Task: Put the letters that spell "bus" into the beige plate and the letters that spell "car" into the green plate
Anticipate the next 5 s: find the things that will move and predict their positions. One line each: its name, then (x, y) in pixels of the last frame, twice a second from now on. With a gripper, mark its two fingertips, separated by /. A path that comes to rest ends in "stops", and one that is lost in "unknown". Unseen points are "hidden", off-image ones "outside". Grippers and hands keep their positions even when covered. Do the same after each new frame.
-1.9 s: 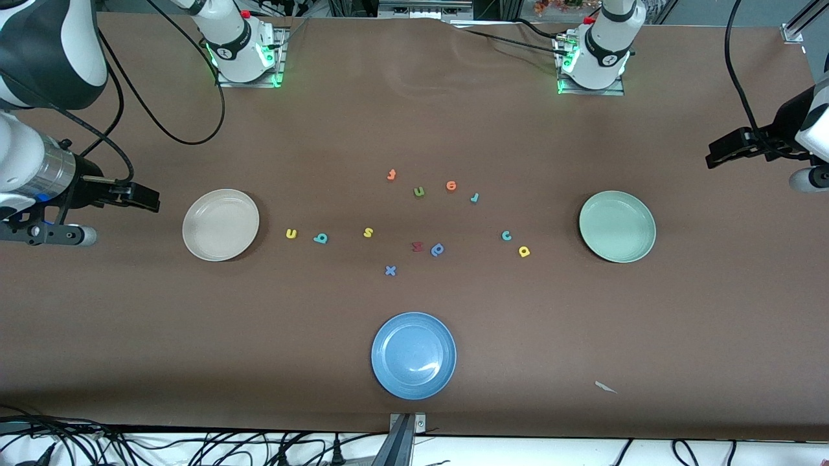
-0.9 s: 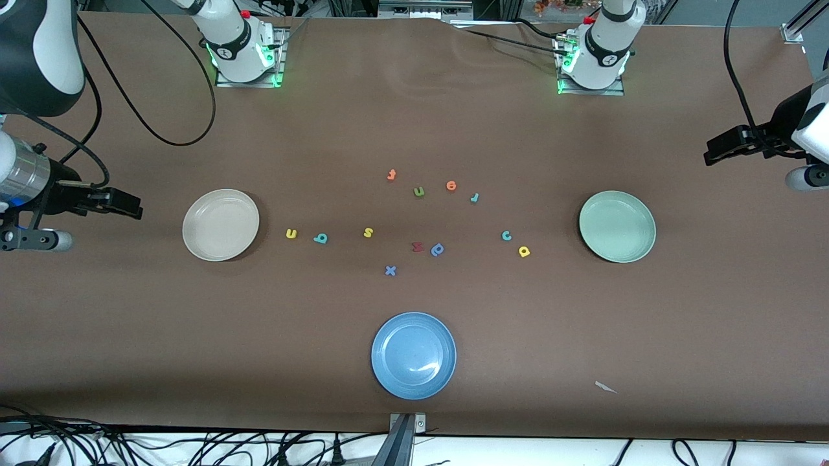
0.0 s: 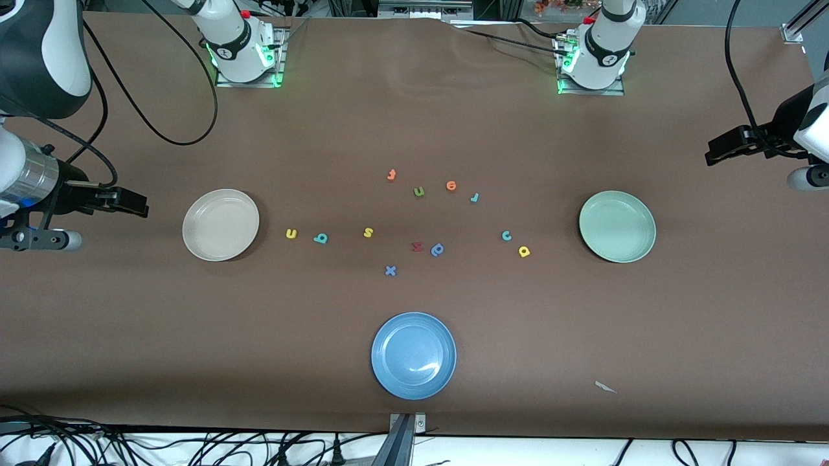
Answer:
robot's left gripper: (710, 159)/(764, 152) (714, 159)/(765, 152) (723, 158)/(771, 150) (714, 157)/(767, 149) (715, 156)/(768, 148) (716, 155)/(770, 147) (717, 155)/(771, 147) (717, 155)/(771, 147) (717, 154)/(771, 146) (712, 148)/(765, 140) (694, 141)/(745, 135)
robot's right gripper: (97, 211)/(145, 213) (102, 208)/(150, 209) (113, 216)/(160, 217) (112, 216)/(160, 217) (122, 219)/(169, 219) (122, 219)/(170, 219) (129, 217)/(176, 216) (129, 217)/(176, 216) (130, 217)/(177, 216) (136, 215)/(183, 215) (197, 207)/(241, 212)

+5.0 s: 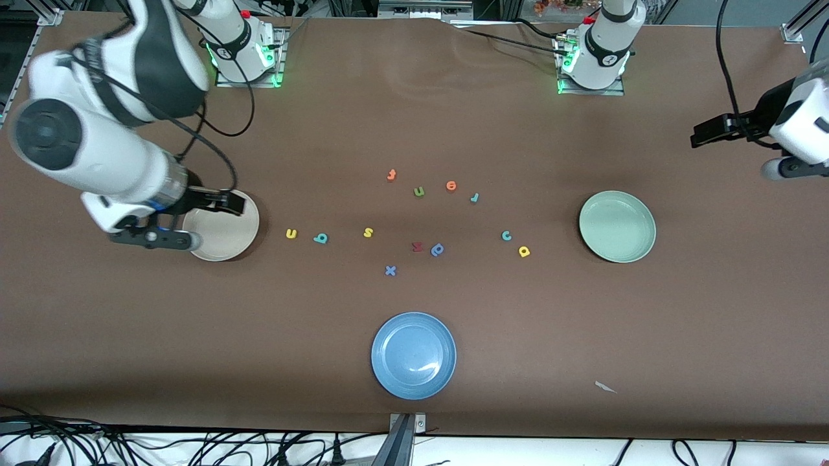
robot's left gripper: (695, 141)/(745, 135) (642, 168)/(689, 167) (610, 202)/(653, 203) (570, 216)/(609, 220) (546, 230)/(582, 235) (521, 242)/(553, 247) (512, 249)/(544, 255) (511, 251)/(541, 256) (509, 248)/(540, 253) (514, 248)/(544, 252) (517, 248)/(541, 252)
robot's right gripper: (195, 207)/(240, 212) (247, 224)/(285, 230) (265, 237)/(300, 242) (274, 232)/(303, 237) (277, 228)/(304, 233) (281, 228)/(302, 231) (284, 233)/(304, 236) (286, 234)/(304, 237) stops

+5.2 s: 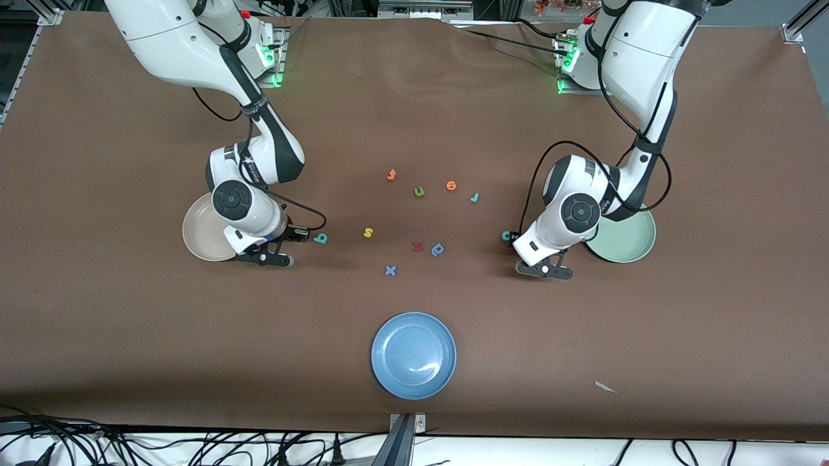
robot's left gripper: (516, 247)/(539, 251) (516, 247)/(538, 251) (518, 248)/(534, 251) (519, 249)/(532, 251) (519, 248)/(530, 250) (555, 239)/(567, 242) (601, 218)/(613, 223) (592, 218)/(612, 226) (527, 224)/(546, 230) (509, 226)/(528, 231) (498, 225)/(517, 228)
robot's right gripper: (290, 237)/(298, 238) (258, 228)/(268, 229) (203, 239)/(212, 239) (203, 241)/(224, 238) (239, 236)/(274, 236) (299, 235)/(332, 238) (307, 236)/(337, 240) (313, 238)/(333, 240) (317, 238)/(330, 240) (300, 233)/(313, 234) (224, 224)/(238, 224)

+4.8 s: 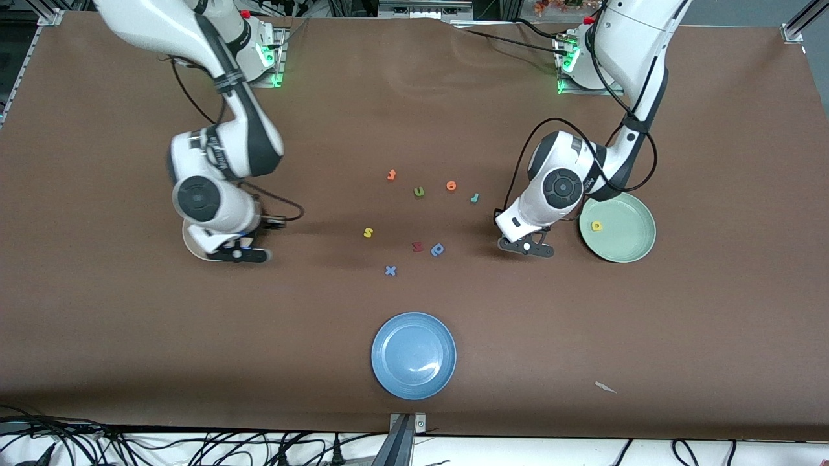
robot's left gripper: (503, 226)/(522, 230) (496, 229)/(514, 233) (497, 230)/(512, 234) (500, 233)/(507, 235) (517, 237)/(524, 239) (594, 230)/(600, 234) (584, 220)/(605, 231) (511, 206)/(532, 214) (467, 186)/(487, 194) (466, 189)/(486, 196) (472, 193)/(479, 195)
robot's right gripper: (259, 225)/(273, 226) (219, 220)/(233, 219) (213, 222)/(243, 220) (273, 218)/(308, 221) (344, 222)/(376, 229) (355, 226)/(383, 233) (362, 224)/(386, 230) (359, 226)/(382, 232) (367, 229)/(375, 231) (336, 229)/(344, 231) (247, 218)/(257, 218)

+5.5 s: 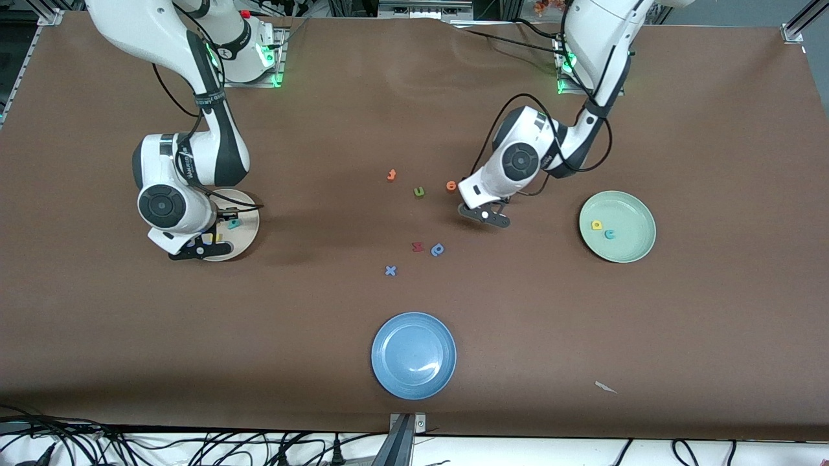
robot's left gripper: (475, 196)/(480, 198) (570, 227)/(575, 229) (598, 218)/(610, 224) (597, 216)/(626, 231) (645, 208)/(687, 227) (714, 141)/(766, 150) (704, 126)/(759, 128) (691, 134)/(745, 137) (700, 144)/(754, 145) stops
robot's right gripper: (212, 219)/(221, 218) (213, 213)/(225, 211) (185, 218)/(224, 214) (147, 204)/(195, 199) (140, 207)/(190, 203) (132, 214)/(182, 209) (111, 219)/(162, 215) (108, 205)/(159, 202) (115, 204)/(165, 201) stops

